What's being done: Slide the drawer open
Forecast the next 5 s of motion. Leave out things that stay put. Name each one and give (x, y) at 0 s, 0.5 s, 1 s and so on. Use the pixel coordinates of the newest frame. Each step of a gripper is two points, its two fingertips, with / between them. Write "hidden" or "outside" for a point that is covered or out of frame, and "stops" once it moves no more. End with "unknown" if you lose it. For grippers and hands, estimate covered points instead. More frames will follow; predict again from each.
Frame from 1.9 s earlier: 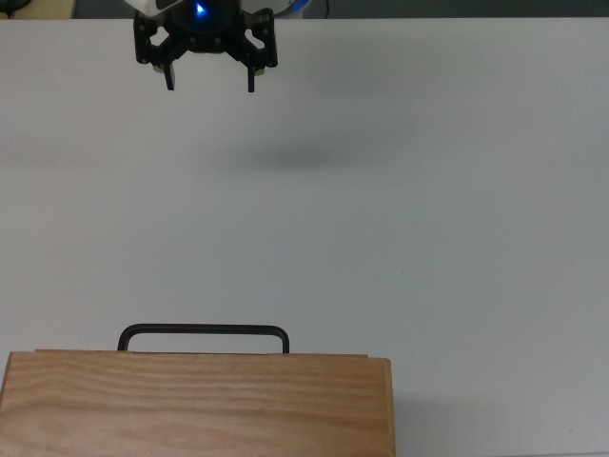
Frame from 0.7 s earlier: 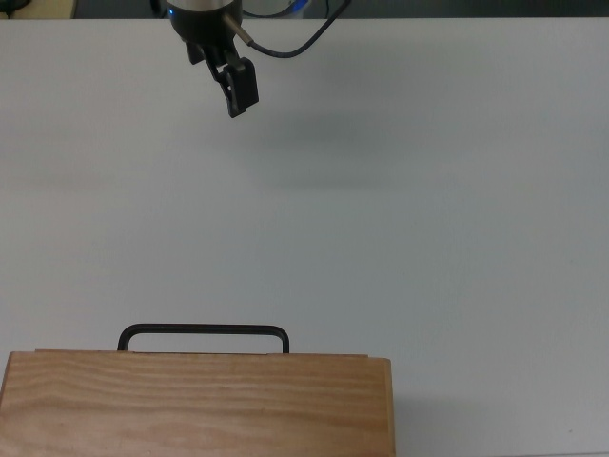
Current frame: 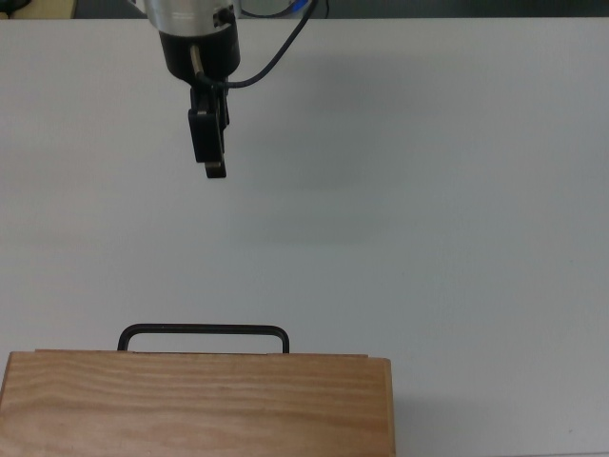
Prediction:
wooden drawer with black handle: (197, 455) (197, 455) (197, 455) (197, 455) (197, 455) (197, 452) (199, 436) (203, 408) (207, 373) (211, 323) (214, 287)
gripper: (216, 127)/(211, 175) (202, 224)/(188, 259) (191, 283)/(171, 307) (200, 322)/(184, 341) (211, 336)/(206, 344) (209, 338)/(206, 342) (211, 318)/(209, 321) (214, 289)/(212, 293) (218, 253)/(216, 259) (223, 217)/(221, 224) (225, 180)/(224, 188)

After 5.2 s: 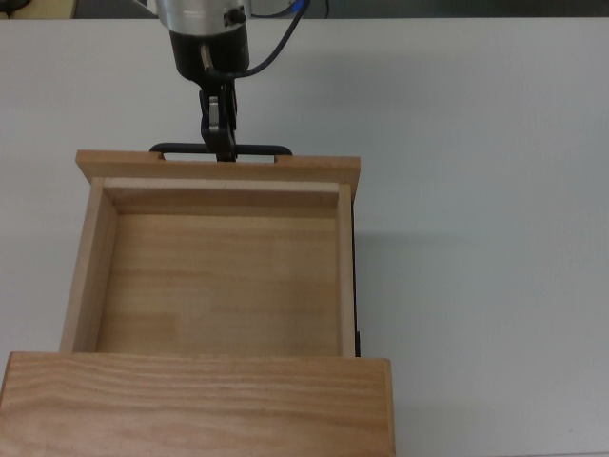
wooden drawer with black handle: (215, 272) (218, 250) stops
gripper: (224, 158)/(223, 166) (226, 128)/(226, 137) (219, 104)/(218, 109) (218, 58)/(218, 91) (205, 33)/(244, 76) (184, 43)/(246, 67) (174, 51)/(242, 60) (177, 57)/(246, 63) (167, 63)/(236, 67) (147, 55)/(219, 62) (142, 56)/(214, 62)

